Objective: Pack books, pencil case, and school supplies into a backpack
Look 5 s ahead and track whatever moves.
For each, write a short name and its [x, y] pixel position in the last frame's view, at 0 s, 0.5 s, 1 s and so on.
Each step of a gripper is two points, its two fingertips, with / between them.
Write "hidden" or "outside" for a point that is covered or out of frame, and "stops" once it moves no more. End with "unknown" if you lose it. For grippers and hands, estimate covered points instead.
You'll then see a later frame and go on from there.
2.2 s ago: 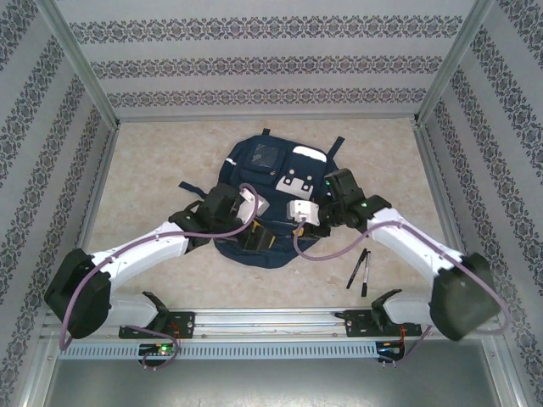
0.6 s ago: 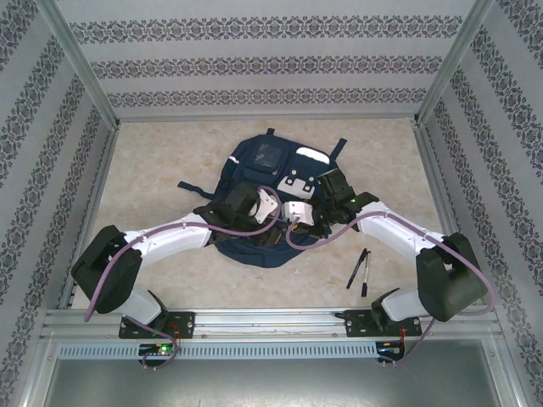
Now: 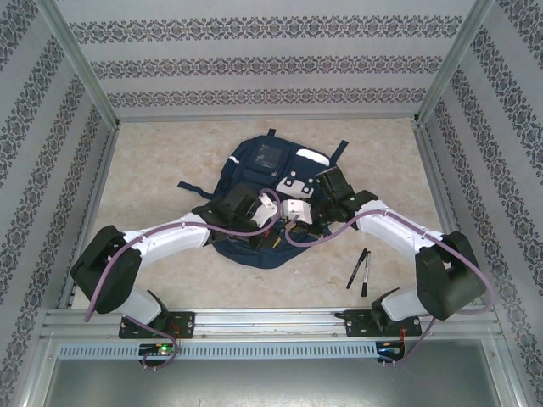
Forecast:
navy blue backpack: [276, 200] [277, 200] [280, 199] [283, 199] [287, 200] [289, 200] [291, 200] [293, 201] [294, 202] stops
left gripper: [275, 247]/[260, 252] [258, 237]/[244, 243] [251, 237]/[239, 244] [246, 236]/[235, 244] [250, 235]/[238, 243] [243, 232]/[233, 242] [240, 228]/[229, 241] [247, 230]/[237, 241] [253, 235]/[247, 239] [250, 224]/[241, 231] [247, 213]/[236, 222]
right gripper: [287, 226]/[291, 231] [286, 223]/[290, 227] [284, 231]/[289, 235] [280, 237]/[286, 240] [274, 229]/[280, 233] [275, 234]/[282, 238] [274, 235]/[281, 239] [276, 228]/[284, 232] [284, 224]/[292, 228] [287, 227]/[296, 232] [290, 231]/[300, 236]

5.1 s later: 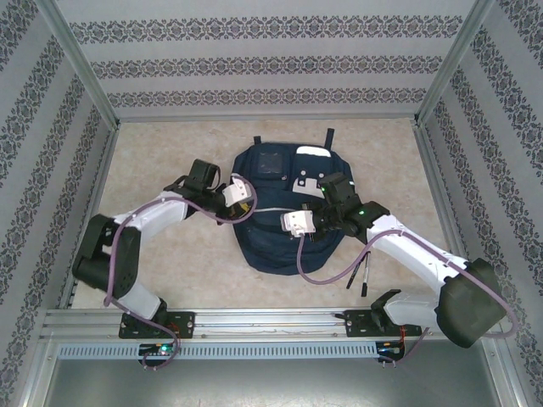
navy blue backpack: [291, 206] [295, 207] [298, 208] [297, 209] [279, 211] [281, 210] stops
black pen: [357, 268] [357, 268] [357, 268] [357, 268] [357, 268] [357, 268] [357, 268] [357, 268] [352, 270] [319, 239] hidden
left gripper: [247, 211]/[235, 220] [253, 216]/[241, 223] [259, 220]/[247, 226] [261, 223]/[249, 228] [249, 219]/[237, 228] [254, 217]/[247, 222] [257, 216]/[253, 220] [259, 216]/[254, 220] stops
right gripper: [291, 231]/[301, 237] [290, 229]/[299, 234] [289, 227]/[296, 231] [286, 221]/[292, 226] [275, 204]/[282, 209] [328, 223]/[336, 233] [349, 261]/[364, 274] [343, 264]/[361, 276] [345, 268]/[354, 273] [316, 237]/[321, 242] [315, 216]/[324, 232]

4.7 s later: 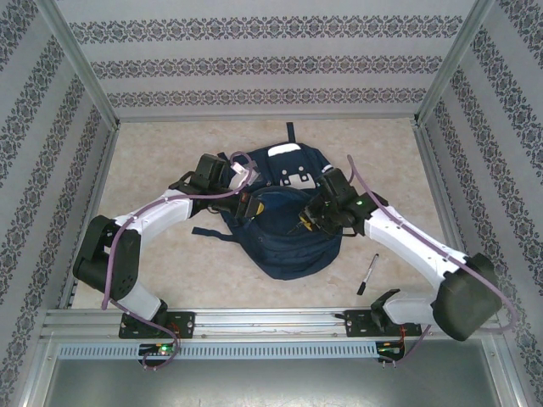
white marker with black cap: [368, 275] [368, 275] [368, 275] [368, 275] [368, 275] [368, 275] [368, 275] hidden [364, 267] [363, 266] [349, 250]
right gripper: [300, 220]/[305, 226] [324, 214]/[336, 236] [336, 238]/[350, 260] [347, 262]/[364, 283] [349, 267]/[366, 288] [348, 266]/[366, 288] [347, 268]/[364, 290] [348, 267]/[359, 284] [350, 265]/[358, 273] [349, 266]/[357, 275] [339, 250]/[345, 258]

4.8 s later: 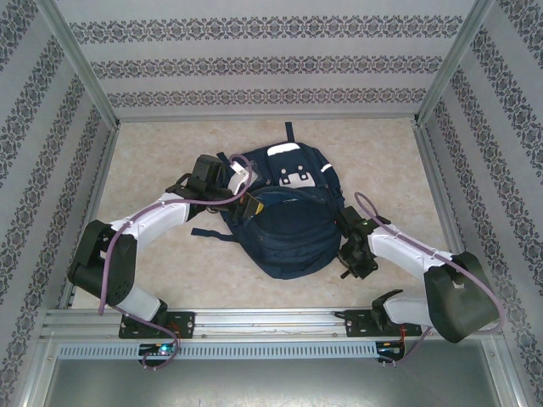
navy blue backpack: [283, 209] [283, 209] [283, 209] [283, 209] [270, 207] [261, 204] stops
white marker with black cap: [358, 265] [336, 229] [321, 216] [305, 203] hidden hidden hidden hidden hidden hidden hidden
left gripper: [259, 211]/[255, 215] [260, 210]/[255, 214] [260, 211]/[255, 214] [260, 211]/[255, 215] [267, 226]/[263, 229] [277, 234]/[273, 237] [263, 246]/[255, 247] [264, 244]/[257, 245] [273, 228]/[265, 231] [276, 223]/[268, 227] [272, 222]/[264, 227]
right gripper: [346, 265]/[352, 272] [328, 227]/[333, 236] [322, 220]/[332, 234] [315, 214]/[330, 231] [309, 203]/[316, 211] [306, 178]/[310, 182] [308, 223]/[310, 227] [305, 227]/[307, 231] [290, 235]/[291, 240] [282, 229]/[283, 236] [288, 226]/[289, 232]

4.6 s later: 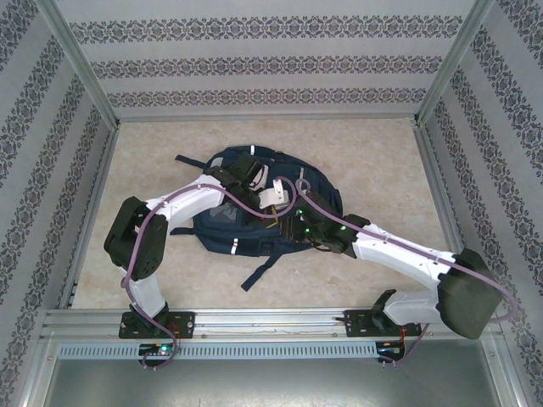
navy blue backpack: [264, 202] [260, 203] [256, 203] [250, 192] [245, 185] [246, 184] [248, 186] [252, 194] [257, 198] [267, 195] [271, 193]
left gripper: [277, 222]/[268, 227] [270, 222]/[263, 227] [264, 222]/[258, 226] [250, 211]/[245, 213] [255, 225]/[250, 228] [262, 218]/[257, 221] [262, 213]/[257, 217] [252, 216]/[247, 220] [245, 219]/[240, 223] [253, 220]/[247, 224] [261, 219]/[256, 222]
right gripper: [281, 227]/[282, 234] [290, 225]/[291, 232] [299, 224]/[300, 229] [299, 227]/[301, 233] [295, 219]/[297, 225] [285, 214]/[289, 220] [285, 213]/[289, 219] [292, 210]/[296, 216] [297, 210]/[300, 216] [289, 216]/[293, 222] [290, 219]/[294, 225]

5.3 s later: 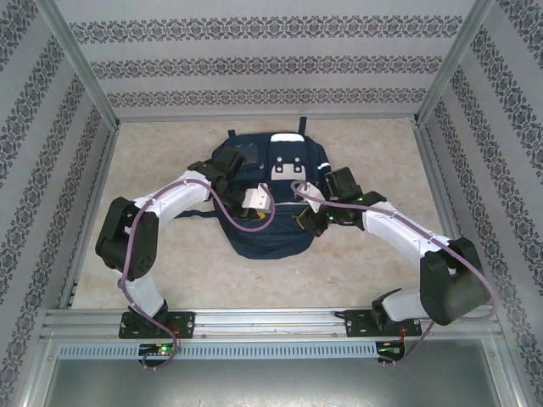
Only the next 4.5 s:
left gripper: [264, 217]/[258, 220] [234, 207]/[229, 211] [239, 218]/[234, 221] [258, 221]/[253, 225] [263, 218]/[257, 222] [247, 194]/[238, 204] [211, 199]/[186, 201] [193, 202]/[156, 198] [193, 194]/[154, 192] [193, 194]/[154, 192]
right gripper: [296, 219]/[300, 225] [295, 213]/[299, 219] [291, 213]/[295, 219] [289, 216]/[293, 221] [292, 214]/[296, 220] [311, 200]/[317, 209] [336, 197]/[362, 201] [349, 191]/[392, 192] [349, 184]/[395, 186] [349, 184]/[395, 186]

